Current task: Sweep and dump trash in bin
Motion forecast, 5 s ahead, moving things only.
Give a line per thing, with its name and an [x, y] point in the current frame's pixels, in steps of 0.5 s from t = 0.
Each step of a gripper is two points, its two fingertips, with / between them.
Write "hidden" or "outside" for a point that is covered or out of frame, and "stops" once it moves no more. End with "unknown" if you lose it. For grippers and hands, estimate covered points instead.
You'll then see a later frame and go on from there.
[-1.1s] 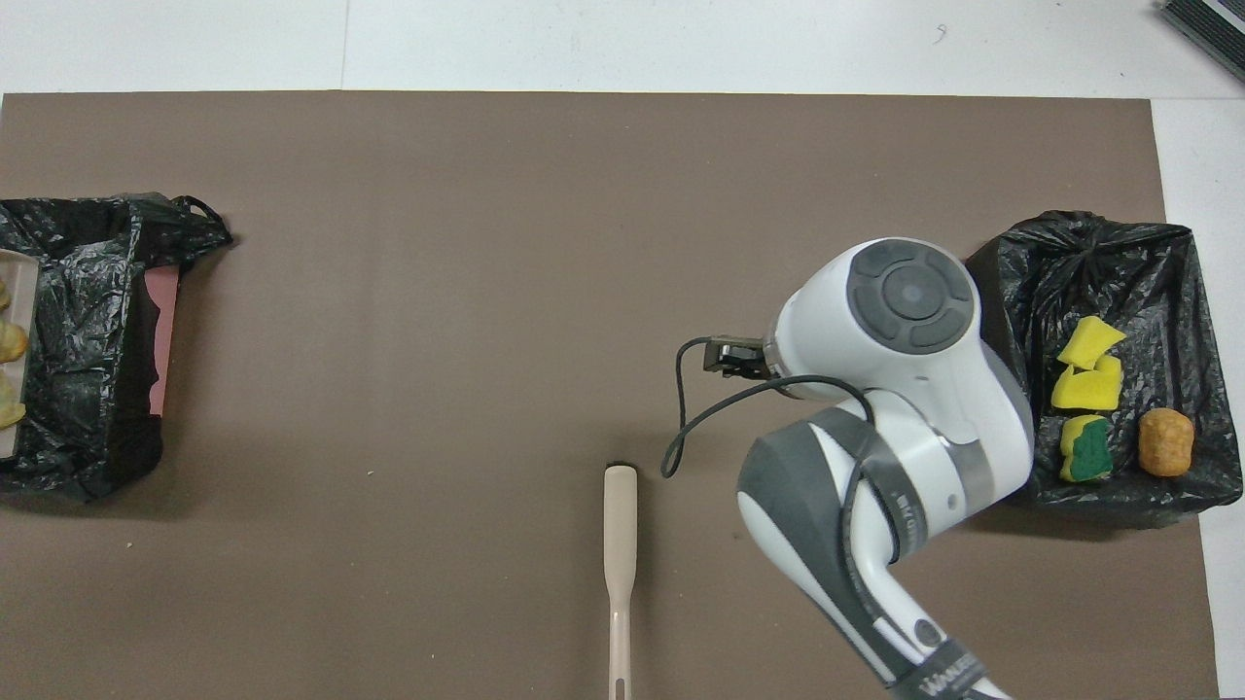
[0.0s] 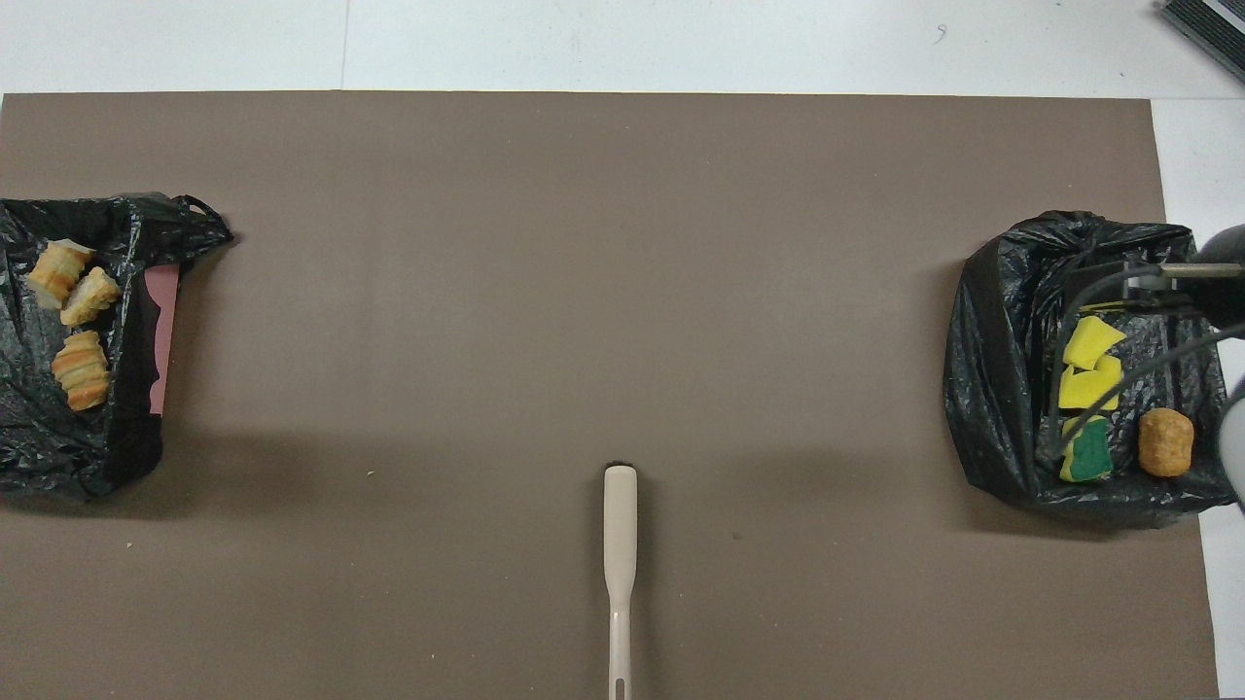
beige dustpan: hidden [46, 303] [169, 263] [315, 244] [471, 246] [575, 274] [619, 290] stops
robot's left gripper: outside outside [34, 362]/[8, 339] [274, 351]/[242, 343] [479, 348]/[450, 346] [585, 355]/[559, 355] [629, 373]/[604, 373] [627, 333]/[553, 338] [502, 262]/[426, 275] [355, 250]/[277, 260] [220, 262]/[135, 267]
robot's right gripper: [1182, 302]/[1072, 297] outside/[1141, 349] outside/[1152, 349] outside/[1141, 351] stops

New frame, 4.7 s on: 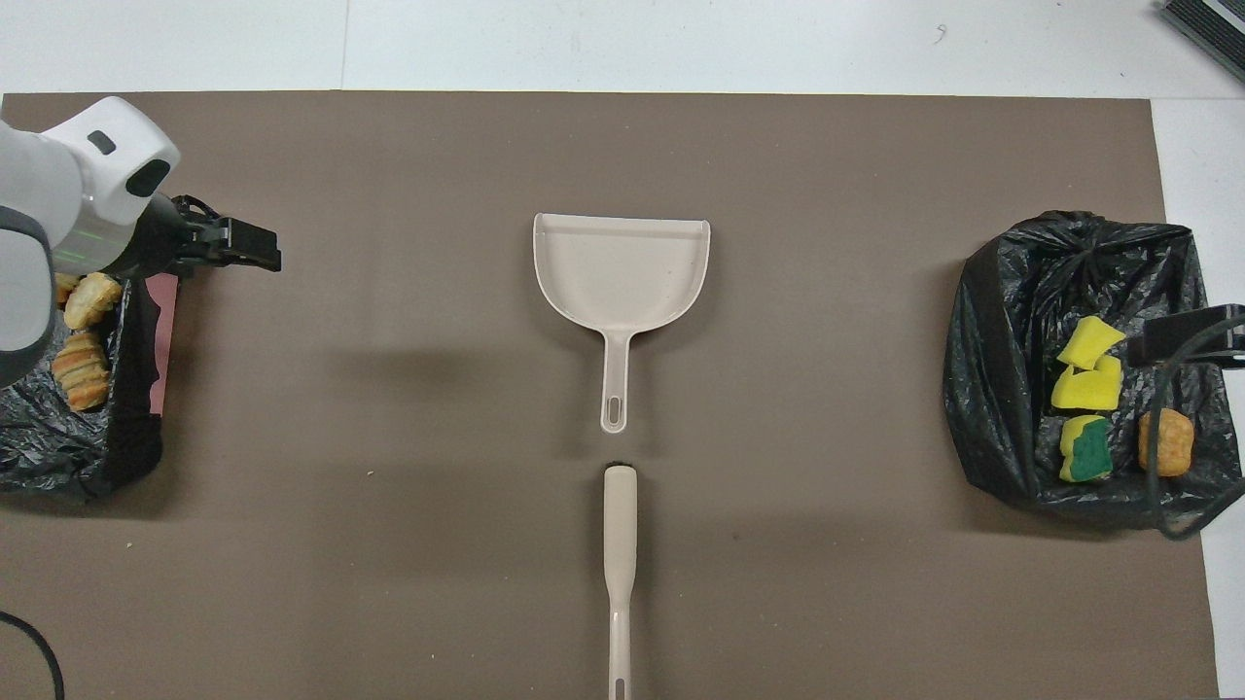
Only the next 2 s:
robot's left gripper: [276, 258]/[194, 264] [164, 277]/[73, 279] [129, 309]/[25, 309] [102, 324]/outside [134, 327]/[29, 324]

